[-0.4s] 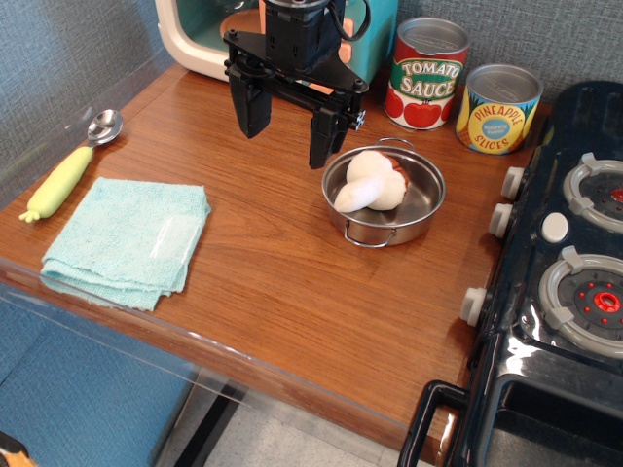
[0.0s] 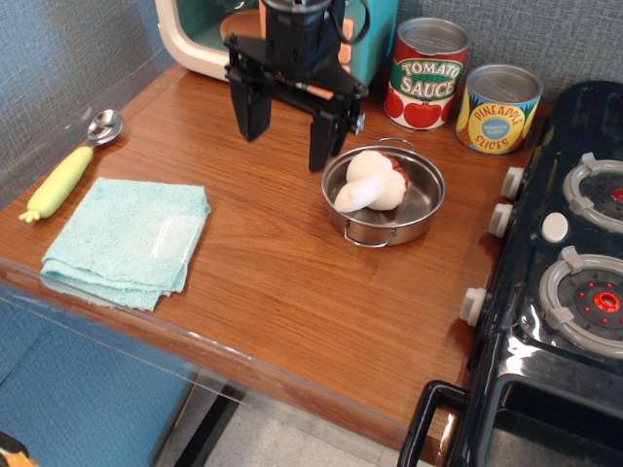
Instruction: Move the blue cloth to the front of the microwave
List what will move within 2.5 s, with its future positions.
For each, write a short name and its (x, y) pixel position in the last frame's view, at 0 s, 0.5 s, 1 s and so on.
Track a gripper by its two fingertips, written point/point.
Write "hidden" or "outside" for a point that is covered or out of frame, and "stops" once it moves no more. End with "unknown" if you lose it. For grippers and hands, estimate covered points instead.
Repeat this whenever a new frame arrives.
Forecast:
light blue folded cloth: (128, 241) (128, 241) (128, 241) (128, 241) (140, 218) (191, 162)
black robot gripper: (251, 140)/(317, 170) (164, 186)/(227, 219) (116, 211)/(175, 242) (94, 232)/(150, 260) (111, 213)/(162, 237) (165, 158)/(212, 177)

